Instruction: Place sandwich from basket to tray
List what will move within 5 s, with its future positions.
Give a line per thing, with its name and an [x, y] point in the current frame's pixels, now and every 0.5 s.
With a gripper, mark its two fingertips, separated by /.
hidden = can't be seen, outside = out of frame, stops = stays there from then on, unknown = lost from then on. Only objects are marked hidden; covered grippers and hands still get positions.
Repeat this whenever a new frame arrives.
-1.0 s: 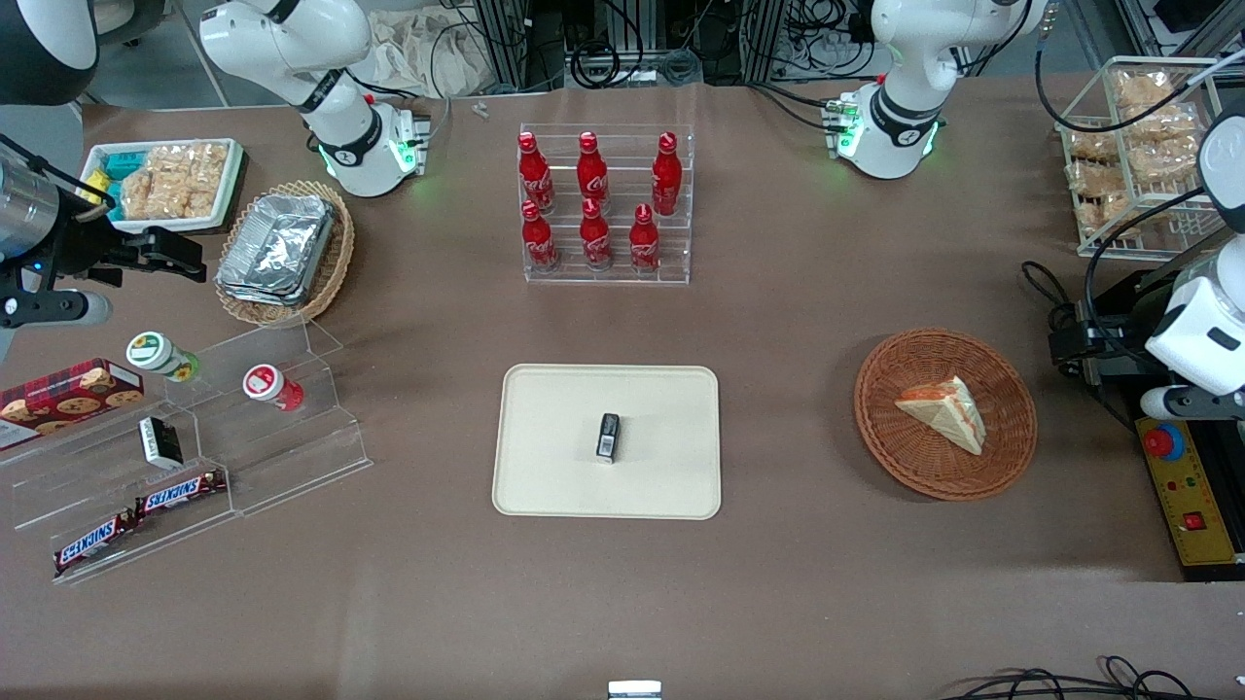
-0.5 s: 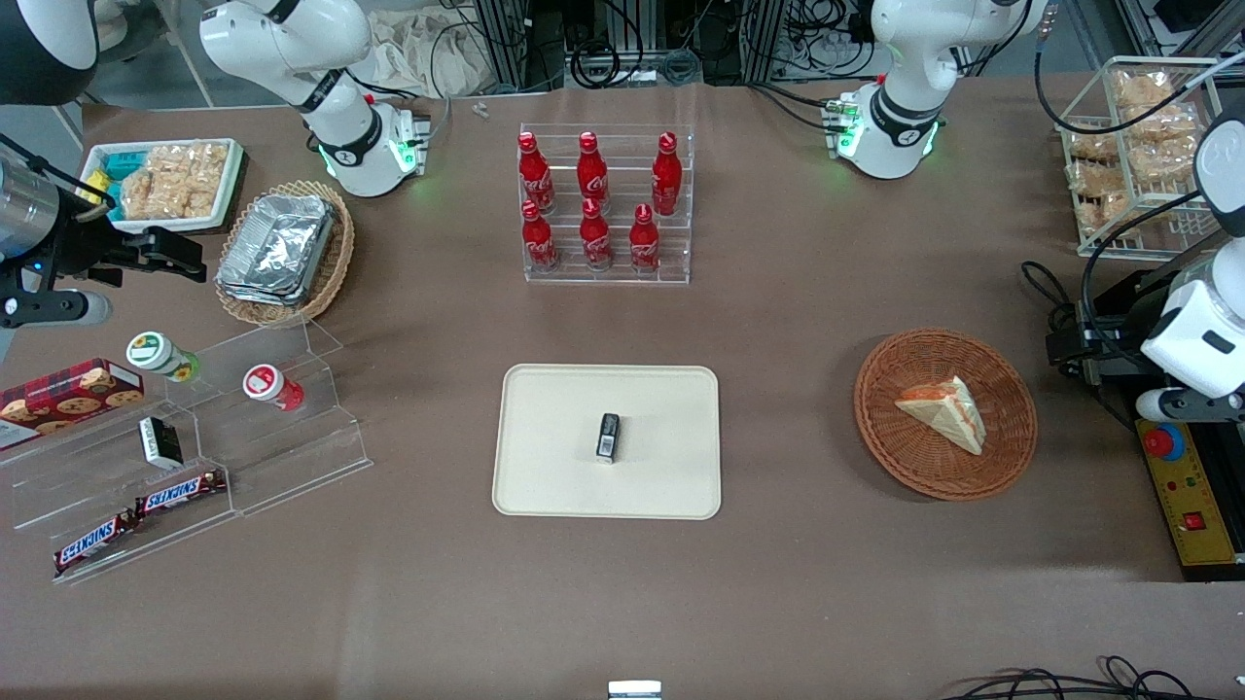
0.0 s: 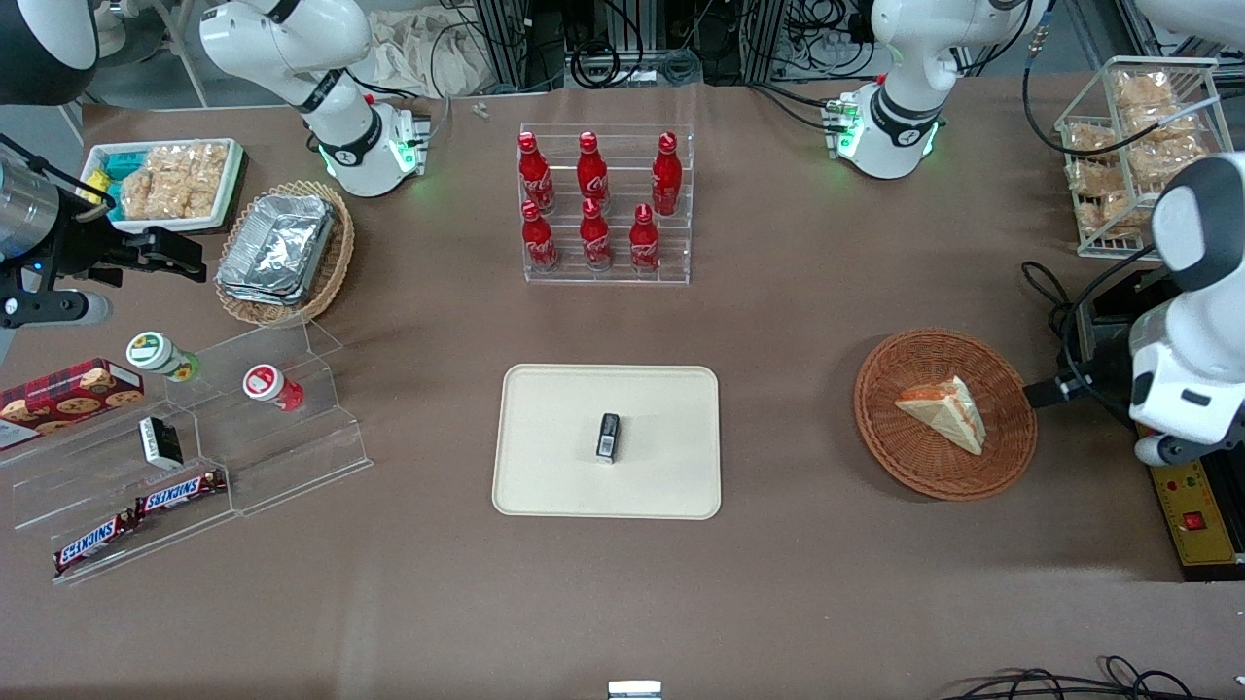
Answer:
triangular sandwich: [945, 412] [945, 412] [945, 412] [945, 412] [945, 412] [945, 412] [945, 418] [964, 416] [879, 419] [788, 421] [716, 422]
gripper: [1033, 412]/[1094, 385] [998, 428]/[1039, 386] [973, 439]/[1009, 396] [946, 440]/[977, 398] [943, 434]/[973, 392] [937, 427]/[964, 391] [946, 422]/[956, 408] [965, 413]/[973, 406] [889, 399]/[900, 394] [769, 388]/[781, 387] [699, 393]/[710, 393]

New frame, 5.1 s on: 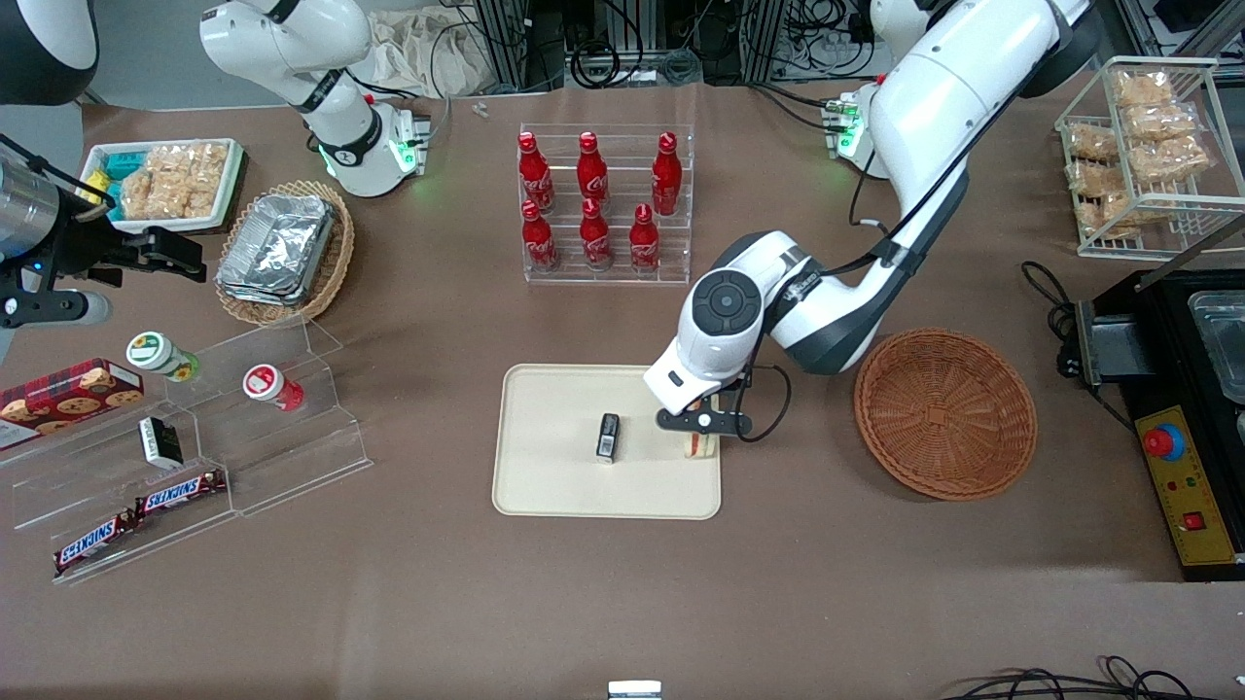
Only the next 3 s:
gripper: [693, 398]/[703, 399] [681, 420]/[691, 422] [676, 433]/[714, 437] [756, 414]/[821, 407] [876, 395]/[942, 372] [942, 379]/[1011, 354] [1039, 369]/[1114, 354]

